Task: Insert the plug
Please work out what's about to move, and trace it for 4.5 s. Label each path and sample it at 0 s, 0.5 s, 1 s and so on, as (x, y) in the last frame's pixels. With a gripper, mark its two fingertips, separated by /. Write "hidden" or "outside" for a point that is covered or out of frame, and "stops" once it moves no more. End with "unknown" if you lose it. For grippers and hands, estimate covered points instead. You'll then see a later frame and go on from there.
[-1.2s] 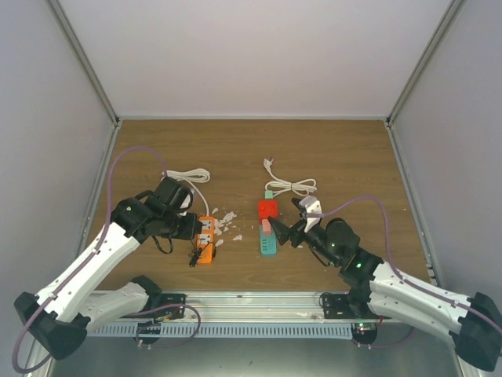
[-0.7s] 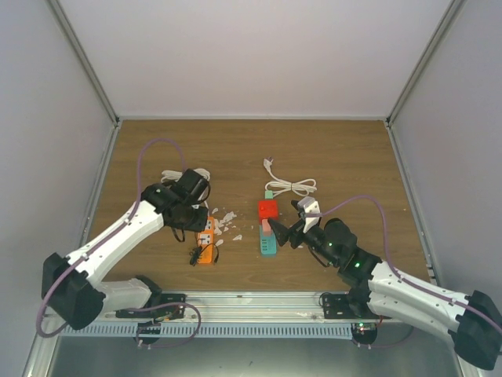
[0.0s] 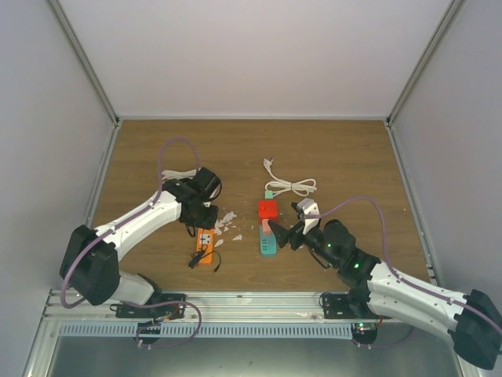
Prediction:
robot's left gripper: (203, 222)/(211, 223) (204, 222)/(211, 224) (207, 223)/(214, 224) (207, 222)/(215, 223) (207, 221)/(215, 223) (208, 220)/(215, 221) (207, 205)/(233, 210) (210, 165)/(239, 172) (200, 160)/(228, 174) (196, 156)/(223, 175)
robot's right gripper: (269, 222)/(292, 204) (269, 223)/(292, 205) (270, 223)/(293, 206) (270, 223)/(293, 206) (270, 224)/(293, 207) (270, 223)/(293, 206) (271, 222)/(294, 206) (273, 210)/(298, 199) (280, 199)/(307, 194) (301, 201)/(328, 196)

